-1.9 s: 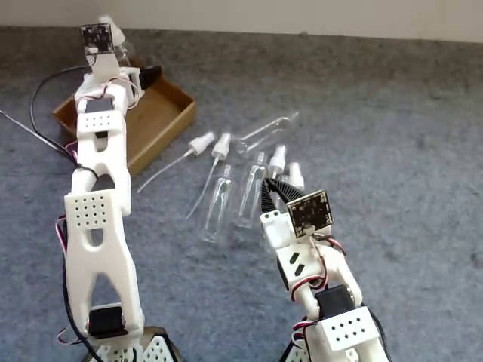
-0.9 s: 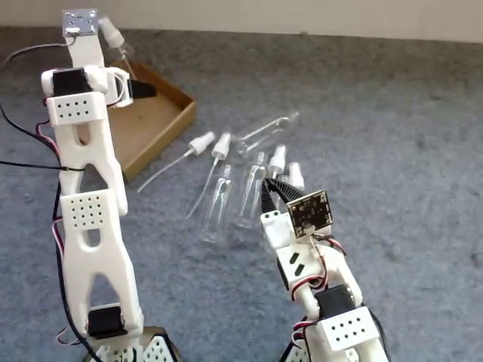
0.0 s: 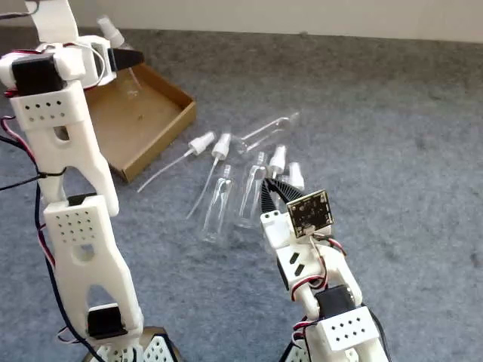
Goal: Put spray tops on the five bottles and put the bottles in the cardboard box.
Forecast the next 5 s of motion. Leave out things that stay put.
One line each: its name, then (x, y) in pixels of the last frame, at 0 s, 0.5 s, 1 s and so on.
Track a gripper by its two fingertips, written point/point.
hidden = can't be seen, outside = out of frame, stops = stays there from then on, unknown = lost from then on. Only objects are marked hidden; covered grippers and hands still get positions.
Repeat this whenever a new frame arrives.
clear plastic bottle: (218, 204) (218, 204) (218, 204) (218, 204) (218, 204) (217, 204) (206, 204) (192, 204) (192, 204) (190, 204) (188, 195)
white spray top with tube: (212, 169) (212, 169) (212, 169) (212, 169) (212, 169) (211, 169) (211, 169) hidden (199, 165) stops
left gripper: (76, 62)/(144, 57) (77, 43)/(155, 34) (125, 92)/(203, 98) (167, 146)/(229, 161) (190, 179)/(244, 199) (194, 188)/(244, 207) (187, 189)/(231, 203) (182, 193)/(220, 207) (180, 199)/(217, 214) (180, 202)/(212, 215) (177, 197)/(208, 209)

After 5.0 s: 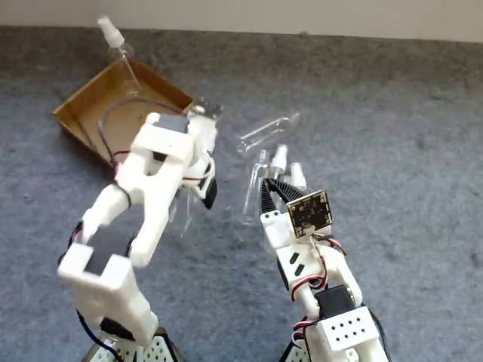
clear plastic bottle: (188, 195) (183, 169) (181, 170) (205, 182) (210, 186) (208, 189) stops
clear plastic bottle: (280, 216) (280, 216) (280, 216) (280, 216) (280, 216) (280, 216) (280, 216) (279, 219) (278, 222) (278, 226) (278, 229)
left gripper: (177, 197)/(208, 209) (174, 162)/(210, 173) (167, 163)/(207, 173) (191, 171)/(231, 186) (196, 172)/(236, 189) (194, 172)/(235, 189) stops
right gripper: (264, 179)/(269, 179) (264, 179)/(269, 179) (282, 187)/(287, 186) (293, 186)/(308, 182) (296, 179)/(317, 176) (299, 173)/(324, 170) (295, 172)/(321, 169) (289, 176)/(313, 172) (287, 179)/(303, 175) (287, 180)/(299, 178) (296, 177)/(307, 176)

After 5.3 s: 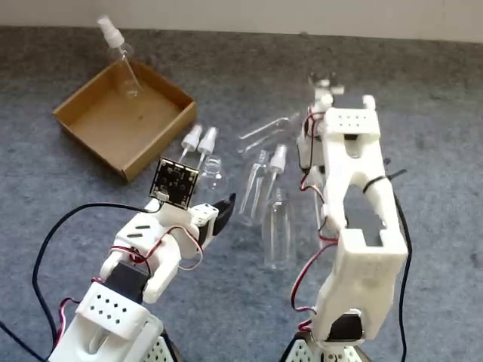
clear plastic bottle: (209, 193) (240, 215) (266, 232) (280, 244) (282, 248) (281, 249) (280, 245) (278, 239) (275, 235) (273, 234) (271, 233)
white spray top with tube: (317, 195) (325, 169) (325, 162) (334, 173) (336, 180) (320, 167) (312, 173) (302, 189) (291, 208) (283, 213) (277, 215)
left gripper: (195, 176)/(235, 193) (228, 198)/(269, 217) (251, 216)/(293, 240) (264, 229)/(305, 256) (266, 233)/(306, 260) (265, 235)/(304, 262) (264, 230)/(304, 257) (262, 222)/(301, 249) (260, 219)/(297, 248) (258, 217)/(294, 248) (257, 217)/(292, 248)
right gripper: (309, 170)/(321, 170) (315, 136)/(331, 135) (317, 122)/(338, 121) (333, 139)/(357, 141) (338, 151)/(364, 155) (323, 135)/(346, 138) (314, 144)/(336, 146) (305, 162)/(324, 164) (293, 185)/(313, 186) (284, 198)/(303, 195) (275, 209)/(295, 200)

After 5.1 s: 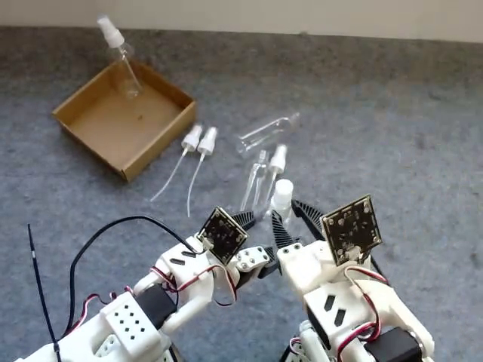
clear plastic bottle: (271, 233) (250, 207) (217, 173) (141, 114) (110, 84) (92, 84) (80, 96) (74, 101) (74, 100) (77, 109) (80, 114)
white spray top with tube: (276, 216) (253, 188) (217, 151) (137, 88) (102, 59) (84, 60) (72, 75) (63, 81) (63, 81) (66, 91) (69, 96)
left gripper: (257, 216)/(291, 248) (233, 191)/(273, 212) (196, 157)/(242, 166) (116, 94)/(170, 95) (84, 79)/(130, 79) (71, 80)/(108, 75) (62, 92)/(94, 83) (58, 96)/(88, 85) (58, 95)/(88, 84) (59, 100)/(94, 88) (59, 106)/(100, 95)

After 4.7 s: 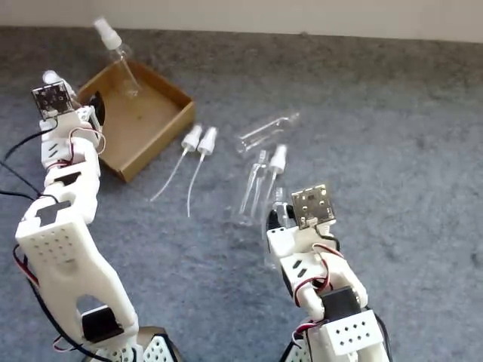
clear plastic bottle: (253, 189) (253, 189) (253, 189) (253, 189) (253, 189) (253, 189) (253, 189) (253, 189) (249, 188) (244, 186) (241, 183)
white spray top with tube: (272, 181) (272, 181) (272, 181) (272, 181) (272, 181) (272, 181) (272, 181) (272, 181) (272, 181) (265, 181) (259, 179)
left gripper: (59, 103)/(98, 91) (60, 108)/(102, 98) (54, 105)/(99, 95) (56, 108)/(106, 99) (72, 119)/(129, 113) (114, 133)/(168, 136) (173, 149)/(219, 163) (223, 159)/(263, 180) (235, 175)/(268, 192) (232, 179)/(263, 197) (231, 177)/(255, 191)
right gripper: (272, 210)/(288, 205) (272, 212)/(288, 207) (272, 213)/(291, 208) (277, 212)/(295, 208) (287, 210)/(305, 206) (296, 205)/(311, 203) (305, 198)/(314, 197) (312, 193)/(316, 193) stops

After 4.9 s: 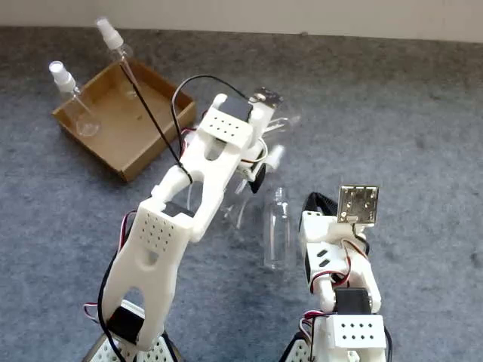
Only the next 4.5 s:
clear plastic bottle: (241, 186) (240, 173) (240, 144) (219, 172) (214, 190) (218, 192) (213, 190) (205, 187) (199, 185) (199, 185)
left gripper: (231, 180)/(254, 194) (233, 166)/(258, 179) (232, 135)/(262, 150) (209, 163)/(244, 180) (201, 182)/(237, 200) (206, 185)/(242, 201) (201, 182)/(238, 197) (193, 179)/(231, 193) (187, 176)/(226, 190) (187, 176)/(226, 190)
right gripper: (312, 193)/(316, 193) (312, 193)/(316, 193) (312, 193)/(316, 193) (312, 193)/(316, 193) (312, 193)/(316, 193) (307, 193)/(311, 193) (297, 202)/(302, 201) (286, 212)/(291, 212) (278, 221)/(283, 220) (278, 222)/(284, 221)

